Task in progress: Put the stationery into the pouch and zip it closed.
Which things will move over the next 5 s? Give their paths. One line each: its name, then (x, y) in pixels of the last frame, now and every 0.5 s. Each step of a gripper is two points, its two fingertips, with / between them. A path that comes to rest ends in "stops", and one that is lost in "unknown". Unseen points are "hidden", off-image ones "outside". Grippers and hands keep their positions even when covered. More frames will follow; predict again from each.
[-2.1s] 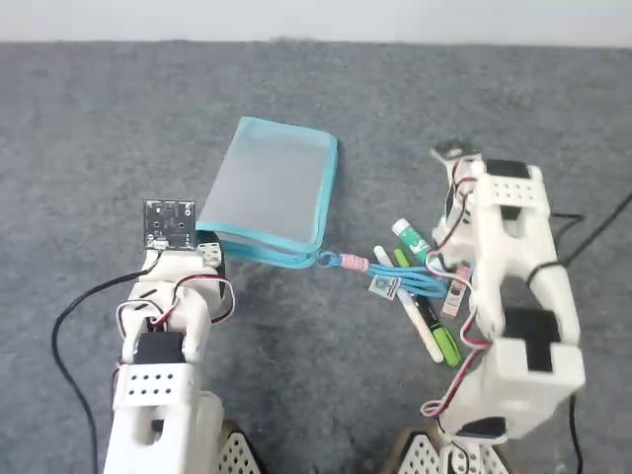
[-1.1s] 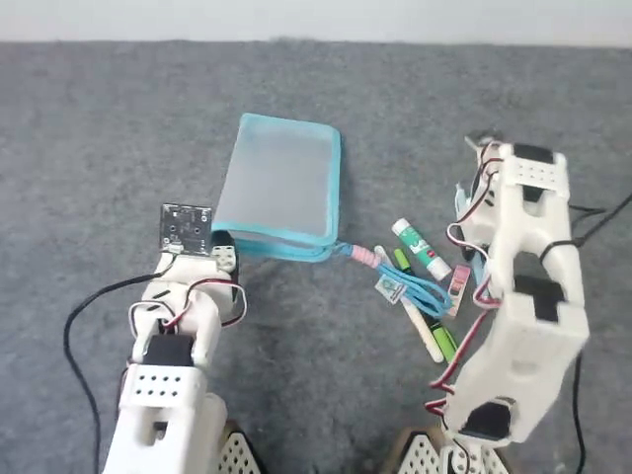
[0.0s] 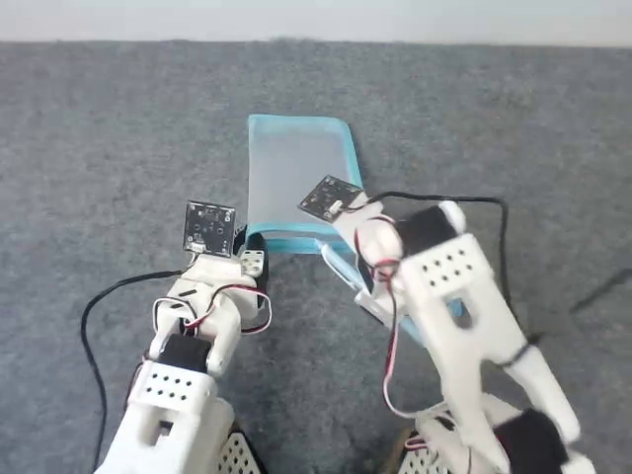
blue-trimmed mesh zipper pouch: (304, 185) (306, 183) (308, 182) (306, 182) (304, 183) (253, 171) (272, 178) (260, 176) (260, 176) (260, 176) (276, 175)
light blue pen: (373, 295) (370, 264) (367, 233) (353, 232) (338, 230) (288, 199) (301, 195) (289, 182) (297, 181) (297, 181) (313, 177)
pink rectangular eraser: hidden hidden (456, 290) hidden hidden (456, 290) (456, 290) (456, 290) (456, 290) (455, 288) (456, 259)
left gripper: (247, 228)/(257, 233) (263, 232)/(272, 236) (278, 235)/(287, 239) (266, 231)/(275, 235) (254, 227)/(263, 230) (214, 221)/(223, 223) (215, 222)/(224, 224) (208, 219)/(216, 221) (208, 219)/(216, 221) (208, 219)/(216, 221) (233, 220)/(242, 223)
right gripper: (361, 291)/(371, 283) (359, 260)/(369, 252) (357, 228)/(366, 221) (359, 221)/(375, 213) (362, 214)/(384, 204) (433, 273)/(455, 266) (432, 290)/(453, 283) (443, 296)/(465, 291) (443, 296)/(466, 293) (446, 293)/(463, 291) (449, 271)/(465, 268)

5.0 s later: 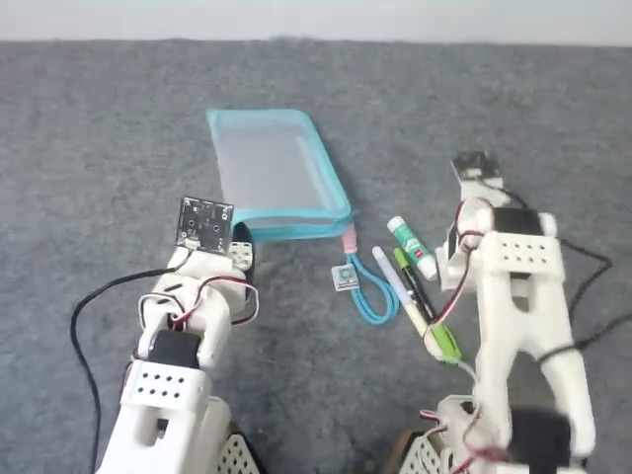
blue-trimmed mesh zipper pouch: (276, 175) (297, 180) (310, 184) (311, 184) (307, 182) (300, 183) (292, 185) (295, 184) (288, 180) stops
light blue pen: (313, 177) (331, 181) hidden hidden hidden hidden (329, 177) (329, 175) (321, 170) stops
pink rectangular eraser: (456, 259) (386, 261) (342, 250) (342, 218) (348, 206) (334, 203) (318, 199) (320, 189) (312, 177) stops
green and white glue stick: (413, 248) hidden (409, 255) (412, 253) (415, 252) (415, 252) (415, 252) (415, 252) (415, 251) (418, 245) (429, 230)
left gripper: (233, 220)/(242, 223) (247, 222)/(257, 225) (262, 229)/(271, 233) (272, 234)/(281, 238) (274, 234)/(282, 238) (254, 229)/(263, 233) (229, 224)/(237, 227) (234, 225)/(242, 229) (241, 226)/(249, 230) stops
right gripper: (449, 271)/(465, 268) (383, 274)/(398, 267) (338, 260)/(351, 252) (337, 227)/(350, 220) (341, 215)/(359, 207) (356, 219)/(377, 210) (381, 237)/(403, 228) (399, 277)/(422, 267) (404, 269)/(427, 258) (415, 257)/(432, 248) (426, 241)/(442, 235)

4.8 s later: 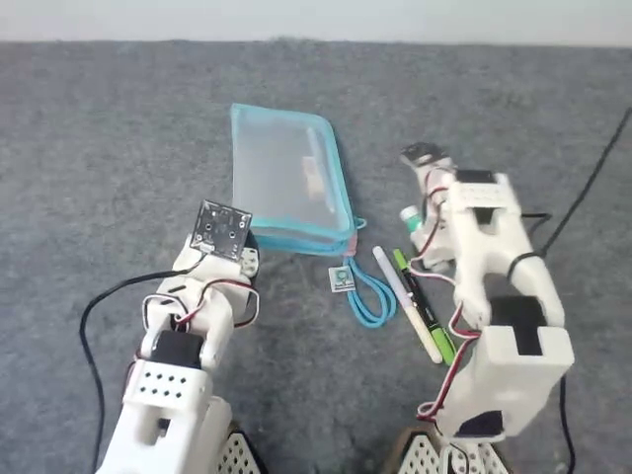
blue-trimmed mesh zipper pouch: (288, 180) (289, 182) (294, 182) (302, 184) (308, 186) (301, 184) (299, 184) (282, 184) stops
green and white glue stick: (424, 238) (437, 217) (375, 256) (336, 263) (330, 227) (316, 192) (296, 151) (283, 151) stops
green and black marker: (426, 308) (427, 308) (427, 308) (427, 308) (427, 308) (427, 308) hidden (427, 308) (426, 308) (425, 308) (428, 273)
lavender and white pen: (409, 304) (409, 304) hidden hidden hidden hidden (409, 304) (409, 304) (409, 304) (410, 303) (417, 274)
left gripper: (242, 227)/(250, 231) (244, 231)/(252, 235) (252, 233)/(260, 237) (268, 237)/(277, 242) (287, 243)/(295, 248) (282, 241)/(290, 246) (262, 234)/(271, 238) (226, 229)/(235, 231) stops
right gripper: (421, 249)/(436, 242) (433, 230)/(450, 224) (371, 266)/(386, 257) (332, 272)/(346, 262) (325, 236)/(341, 228) (324, 216)/(342, 208) (337, 205)/(360, 196) (396, 278)/(420, 269) (410, 318)/(433, 307) (411, 316)/(432, 306) (417, 285)/(436, 277)

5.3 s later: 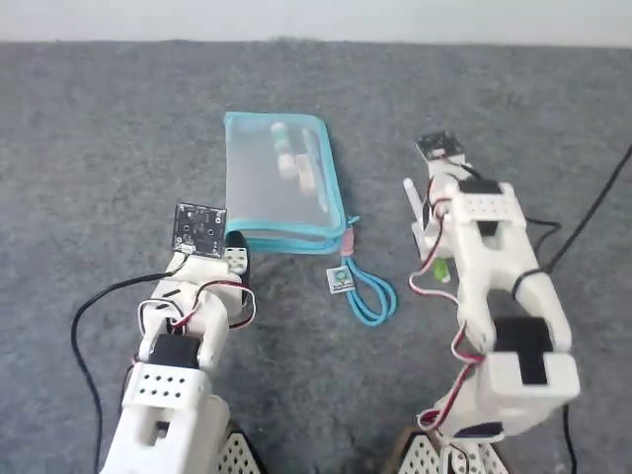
blue-trimmed mesh zipper pouch: (282, 184) (282, 184) (282, 184) (282, 184) (282, 184) (282, 184) (289, 184) (299, 185) (307, 186) (310, 186) (313, 187)
light blue pen: (315, 170) (315, 170) (315, 170) (315, 170) (315, 170) (315, 170) (320, 169) (329, 169) (337, 170) (340, 171) (343, 172)
pink rectangular eraser: (305, 174) (305, 174) (305, 174) (305, 174) (305, 174) (305, 174) (311, 173) (321, 173) (330, 174) (333, 175) (336, 176)
green and white glue stick: (283, 151) (283, 151) (283, 151) (283, 151) (283, 151) (283, 151) (287, 150) (296, 151) (305, 151) stops
green and black marker: (434, 223) (444, 233) (449, 239) (449, 239) (449, 239) (449, 240) (413, 249) (380, 266) (361, 282) (363, 288) (364, 293)
left gripper: (226, 229)/(235, 231) (226, 229)/(235, 231) (226, 229)/(235, 231) (226, 229)/(235, 231) (226, 229)/(235, 231) (226, 229)/(235, 231) (238, 230)/(247, 232) (255, 232)/(264, 235) (268, 235)/(277, 237) (272, 236)/(280, 239) (275, 237)/(283, 240)
right gripper: (424, 241)/(443, 234) (443, 240)/(461, 234) (454, 240)/(471, 235) (440, 243)/(462, 237) (436, 250)/(460, 244) (445, 251)/(457, 248) (414, 264)/(425, 257) (382, 279)/(393, 272) (362, 292)/(372, 284) (362, 295)/(372, 288) (361, 299)/(371, 291)

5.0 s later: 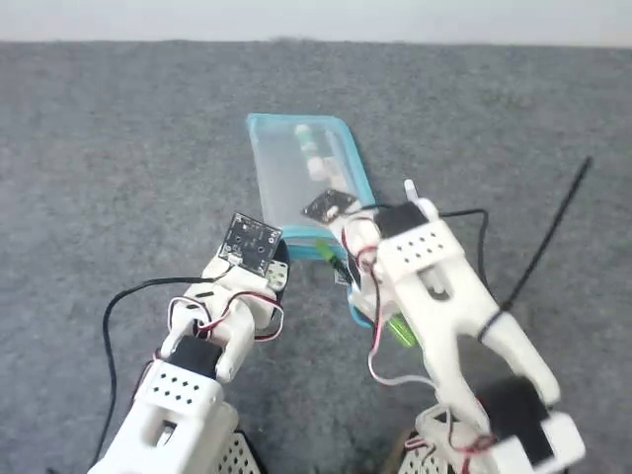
blue-trimmed mesh zipper pouch: (313, 187) (341, 199) (318, 191) (310, 192) (307, 192) (323, 194) (331, 195) (327, 193) (322, 190) (316, 188) (312, 185)
light blue pen: (343, 172) hidden hidden hidden (345, 181) (356, 181) (362, 179) (358, 177) hidden hidden hidden
pink rectangular eraser: (336, 176) hidden hidden (336, 180) (335, 179) (347, 181) (352, 180) (349, 179) hidden hidden hidden
green and white glue stick: (310, 152) hidden hidden (315, 159) (314, 158) (325, 160) (329, 160) (324, 158) (317, 156) (309, 152) (300, 152)
green and black marker: (364, 293) (363, 247) (334, 219) (326, 223) (323, 224) (335, 226) (340, 228) (337, 226) (334, 219) (330, 211) (312, 199)
left gripper: (275, 237)/(283, 240) (303, 253)/(312, 258) (292, 248)/(300, 253) (262, 241)/(270, 244) (252, 238)/(261, 241) (271, 242)/(281, 246) (285, 246)/(295, 249) (286, 246)/(297, 249) (283, 244)/(294, 247) stops
right gripper: (361, 299)/(371, 291) (357, 249)/(368, 241) (333, 233)/(348, 225) (348, 244)/(367, 235) (358, 257)/(375, 248) (344, 276)/(357, 267) (333, 279)/(343, 271) (334, 270)/(343, 263) (337, 259)/(347, 252) (339, 251)/(349, 244) (323, 241)/(333, 234)

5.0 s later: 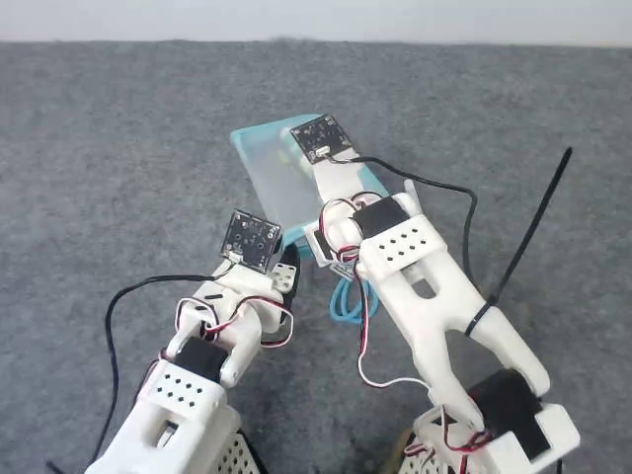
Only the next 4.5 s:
green and black marker: (312, 199) (301, 174) (295, 172) stops
left gripper: (282, 241)/(294, 244) (259, 236)/(270, 239) (243, 235)/(252, 236) stops
right gripper: (323, 241)/(333, 234) (374, 238)/(385, 233) (401, 268)/(412, 264) (400, 272)/(411, 268) (400, 273)/(411, 269) (400, 273)/(411, 269) (399, 273)/(411, 269) (404, 272)/(419, 268) (417, 269)/(433, 265) (427, 264)/(444, 260)

